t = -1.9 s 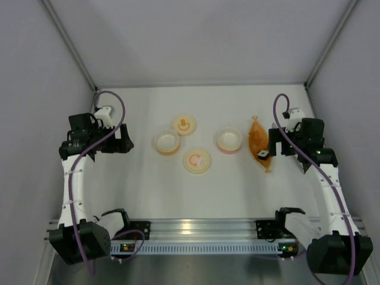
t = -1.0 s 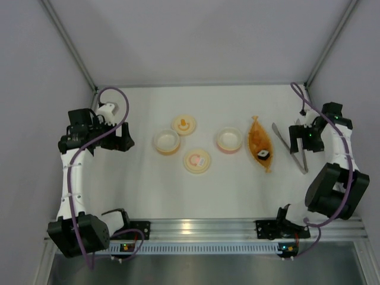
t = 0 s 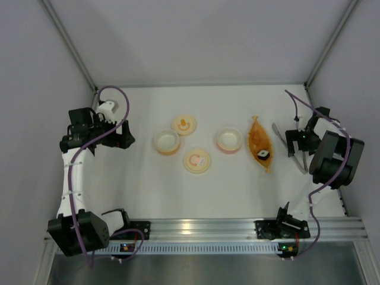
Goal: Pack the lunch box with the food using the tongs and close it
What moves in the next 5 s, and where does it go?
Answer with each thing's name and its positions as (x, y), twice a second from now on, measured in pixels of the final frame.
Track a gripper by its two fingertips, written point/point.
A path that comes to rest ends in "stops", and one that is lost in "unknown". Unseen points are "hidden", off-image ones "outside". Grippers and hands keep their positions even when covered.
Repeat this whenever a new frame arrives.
metal tongs: (293, 146) (294, 145) (294, 145) (297, 141) (301, 132) (299, 129) (284, 137) (279, 140) (275, 139) (274, 141) (273, 142)
robot's right gripper: (289, 156)/(309, 155) (286, 153)/(304, 151) (290, 151)/(299, 150) (295, 144)/(299, 143) (298, 134)/(302, 133) (296, 133)/(302, 132) (277, 143)/(283, 141) (274, 144)/(282, 142) (271, 143)/(279, 141) (266, 144)/(274, 142) (268, 146)/(276, 144)

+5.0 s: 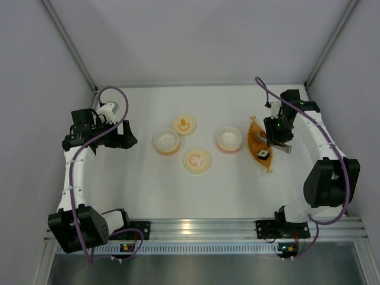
metal tongs: (273, 142) (272, 142) (273, 137) (270, 134) (263, 137) (256, 139) (253, 139) (251, 138) (251, 137) (253, 131) (265, 131)
orange fried food piece: (256, 135) (256, 136) (256, 131) (250, 130) (241, 134) (232, 138) (229, 140) (228, 140) (227, 140) stops
robot's right gripper: (268, 146)/(276, 145) (269, 145)/(273, 145) (271, 141)/(275, 140) (270, 130)/(273, 128) (257, 136)/(260, 133) (253, 144)/(255, 142) (252, 143)/(255, 141) (250, 142)/(252, 140) (247, 144)/(251, 140) (246, 140)/(253, 135) (260, 133)/(267, 129)

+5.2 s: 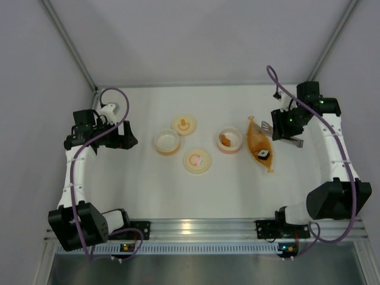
metal tongs: (278, 135) (280, 142) (279, 147) (277, 148) (277, 145) (279, 134) (279, 129) (274, 133) (270, 136) (268, 135) (268, 134)
orange fried food piece: (260, 145) (260, 145) (260, 145) (258, 144) (257, 141) (255, 136) (252, 135) stops
robot's right gripper: (273, 139)/(281, 137) (279, 149)/(289, 147) (276, 151)/(286, 150) (273, 151)/(283, 151) (273, 150)/(279, 149) (276, 136)/(280, 135) (275, 132)/(280, 131) (270, 137)/(280, 139) (265, 138)/(277, 143) (262, 136)/(272, 141) (262, 136)/(270, 140)

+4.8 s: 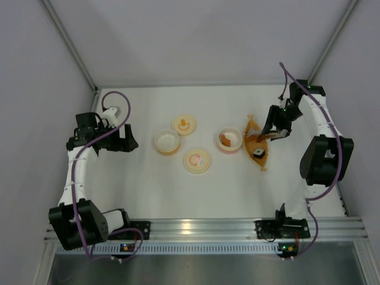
metal tongs: (267, 135) (269, 133) (271, 131) (273, 130) (279, 125) (270, 120) (264, 125) (258, 131) (255, 135) (250, 133) (249, 129)
orange fried food piece: (252, 135) (252, 133) (252, 131) (252, 130) (256, 123) (244, 116) (241, 125) (236, 133) (235, 137) (232, 136) (230, 136)
robot's right gripper: (262, 135)/(271, 140) (265, 136)/(270, 139) (267, 132)/(272, 134) (270, 133)/(276, 135) (276, 129)/(282, 128) (268, 124)/(273, 121) (258, 133)/(263, 129) (256, 136)/(260, 131) (255, 141)/(259, 136) (250, 138)/(253, 134) (246, 134)/(252, 128)

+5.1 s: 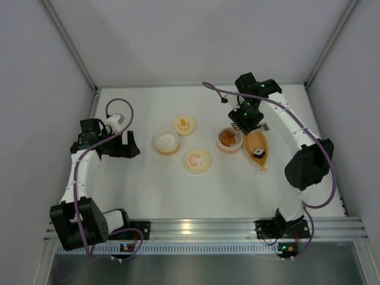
metal tongs: (248, 128) (253, 129) (275, 144) (277, 147) (276, 148) (275, 147) (274, 125) (237, 122) (197, 128) (184, 130) (184, 134)
black and white sushi roll: (259, 153) (259, 153) (259, 153) (259, 153) (259, 153) (258, 151) (255, 125) (215, 121) (177, 129) (164, 130) (165, 135)
robot's left gripper: (123, 150)/(140, 151) (122, 149)/(139, 151) (122, 148)/(139, 150) (122, 148)/(139, 151) (122, 148)/(139, 151) (122, 148)/(139, 151) (122, 148)/(139, 151) (124, 137)/(140, 138) (122, 140)/(135, 137) stops
robot's right gripper: (246, 134)/(252, 128) (250, 129)/(254, 125) (274, 152)/(280, 147) (275, 153)/(282, 147) (275, 154)/(282, 148) (276, 152)/(280, 148) (274, 130)/(279, 126) (234, 125)/(238, 121) (193, 132)/(196, 127) (184, 135)/(187, 130) (184, 137)/(187, 132)

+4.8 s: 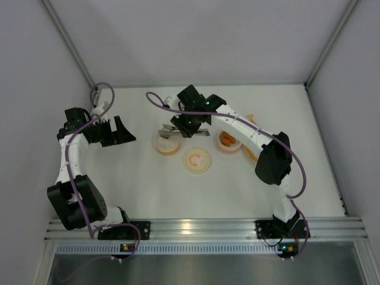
metal tongs: (184, 132) (185, 135) (183, 137) (184, 137) (201, 119) (268, 113) (299, 124) (294, 130) (291, 136) stops
black and white sushi roll: (164, 133) (165, 138) (165, 140) stops
robot's left gripper: (122, 141)/(135, 138) (122, 142)/(135, 139) (122, 142)/(135, 139) (122, 142)/(135, 140) (122, 143)/(135, 141) (119, 142)/(134, 141) (118, 140)/(133, 139) (118, 141)/(132, 139) (118, 141)/(133, 140) (116, 137)/(131, 137) (148, 120)/(164, 131)
robot's right gripper: (184, 136)/(187, 131) (184, 139)/(187, 135) (184, 142)/(187, 138) (183, 144)/(188, 136) (186, 133)/(191, 126) (272, 112)/(282, 109) (295, 128)/(305, 127) (290, 129)/(302, 129) (284, 144)/(302, 142) (289, 121)/(309, 118) (276, 106)/(297, 101)

